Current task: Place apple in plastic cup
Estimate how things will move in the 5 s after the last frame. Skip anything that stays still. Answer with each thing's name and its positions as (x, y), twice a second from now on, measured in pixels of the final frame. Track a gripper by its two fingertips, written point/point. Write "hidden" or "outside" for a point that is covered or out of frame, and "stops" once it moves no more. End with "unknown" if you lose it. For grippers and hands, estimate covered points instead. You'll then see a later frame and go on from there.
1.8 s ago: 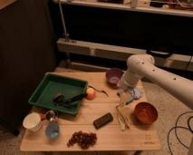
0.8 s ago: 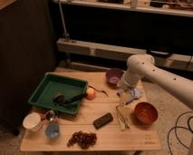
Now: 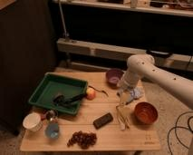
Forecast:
red-yellow apple: (90, 94) (90, 94) (90, 94) (90, 94) (90, 94) (90, 94) (90, 94) (90, 94) (90, 94) (93, 90) (96, 87)
robot's right gripper: (119, 104)/(116, 87) (118, 103)/(115, 86) (100, 99)/(97, 83) (93, 99)/(92, 82) (95, 99)/(94, 83) (95, 99)/(95, 83) (94, 99)/(93, 82) (92, 100)/(90, 85) (88, 99)/(87, 90) (91, 91)/(91, 90) (94, 87)/(94, 86)

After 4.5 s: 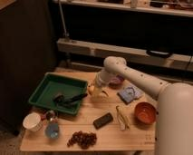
red-yellow apple: (93, 90) (96, 87) (82, 100) (68, 112) (64, 113) (56, 115) (48, 119) (46, 126) (48, 128) (49, 129) (48, 128)
robot's right gripper: (91, 91)/(91, 90) (94, 87)/(94, 86) (83, 96)/(83, 95) (66, 112)/(65, 111) (61, 114)/(60, 113) (60, 113)/(59, 112) (46, 120)/(44, 120) (44, 129)/(42, 128) (45, 131)/(44, 130) (50, 134)/(41, 130) (56, 133)/(35, 126)

